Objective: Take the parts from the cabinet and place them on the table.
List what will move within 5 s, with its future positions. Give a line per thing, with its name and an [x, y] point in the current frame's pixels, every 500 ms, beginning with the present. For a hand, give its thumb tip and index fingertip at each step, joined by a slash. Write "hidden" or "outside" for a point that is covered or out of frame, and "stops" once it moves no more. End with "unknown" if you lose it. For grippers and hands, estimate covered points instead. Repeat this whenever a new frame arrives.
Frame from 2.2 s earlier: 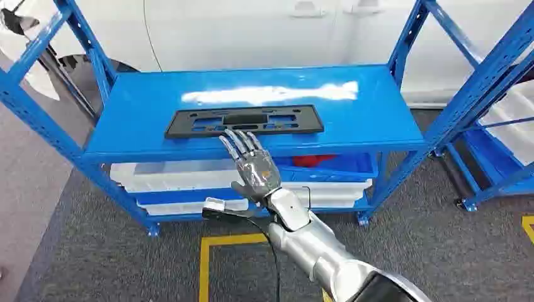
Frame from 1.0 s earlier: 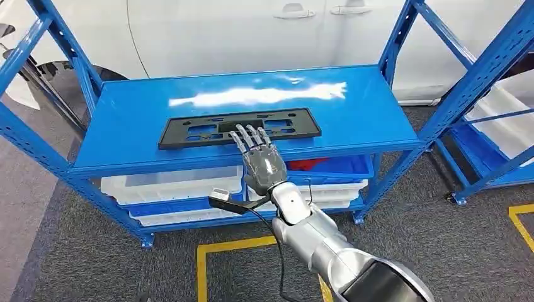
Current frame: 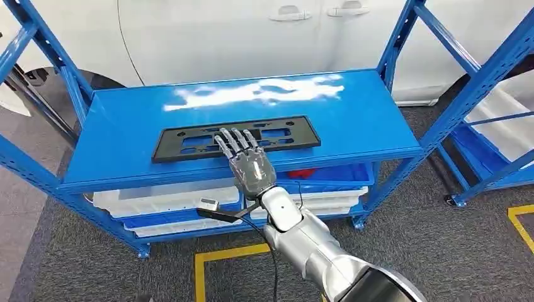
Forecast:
black license plate holder: [236, 138] [232, 150] [229, 160] [230, 166] [222, 169] [220, 170] [218, 172] [216, 173] [216, 174] [209, 176] [210, 177]
right robot hand: [234, 179]/[215, 137] [236, 184]/[217, 141] [234, 186]/[216, 144] [231, 187]/[212, 148] [229, 189]/[210, 151] [224, 190]/[206, 158] [218, 190]/[203, 164] [214, 187]/[200, 161] [214, 166]/[196, 120] [209, 211]/[186, 174] [204, 217]/[180, 185]

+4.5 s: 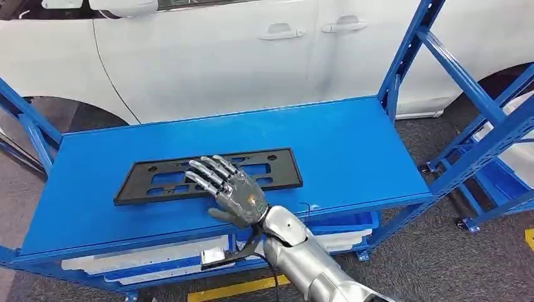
black license plate holder: [209, 176] [210, 177] [211, 178] [212, 179] [209, 179] [209, 179] [214, 178] [212, 179] [222, 177] [228, 175] [230, 173]
right robot hand: [209, 211]/[186, 174] [204, 217]/[180, 185] [199, 223]/[173, 196] [194, 229]/[167, 208] [209, 219]/[183, 194] [211, 206]/[187, 181] [224, 194]/[205, 171] [234, 184]/[220, 161] [250, 185]/[241, 168] [255, 184]/[248, 169] [258, 182]/[250, 167]

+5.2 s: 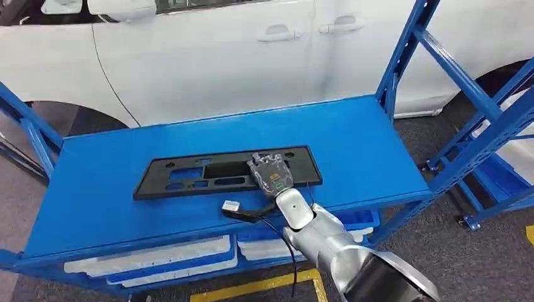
black license plate holder: [228, 173] [175, 107] [355, 46] [405, 142] [405, 127] [396, 104] [392, 102] [384, 100] [390, 142] [401, 171] [417, 209]
right robot hand: [255, 181]/[249, 165] [236, 157]/[227, 118] [299, 93]/[320, 107] [322, 177]/[297, 185] [336, 178]/[303, 181] [336, 167]/[301, 172] [328, 169]/[294, 173] [323, 167]/[290, 173] [317, 199]/[289, 188] [332, 217]/[304, 204] [346, 219]/[318, 175]

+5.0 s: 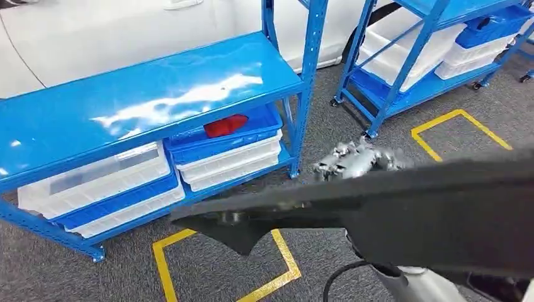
black license plate holder: [417, 209] [428, 213] [424, 203] [399, 171] [374, 140] [372, 135] [371, 129] [371, 127] [371, 125] [367, 117] [364, 115]
right robot hand: [346, 219]/[318, 175] [358, 223]/[330, 181] [356, 224]/[331, 188] [333, 221]/[314, 194] [310, 219]/[296, 200] [310, 212]/[296, 191] [310, 204]/[296, 182] [314, 198]/[299, 178] [315, 194]/[302, 177] [313, 186]/[299, 173] [309, 186]/[295, 172]

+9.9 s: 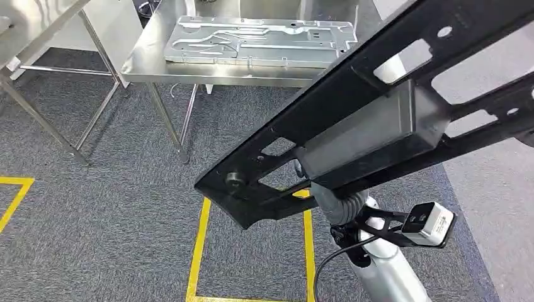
black license plate holder: [369, 117] [372, 118] [374, 119] [364, 120] [354, 121] [355, 113] [370, 92] [358, 88] [304, 111] [274, 133] [278, 140]
right robot hand: [312, 184]/[299, 171] [315, 185]/[301, 173] [316, 187]/[302, 175] [309, 190]/[295, 175] [302, 193]/[289, 175] [306, 183]/[298, 165] [327, 152]/[328, 139] [334, 132]/[338, 120] [318, 129]/[317, 113] [294, 140]/[289, 125] [281, 148]/[265, 125]

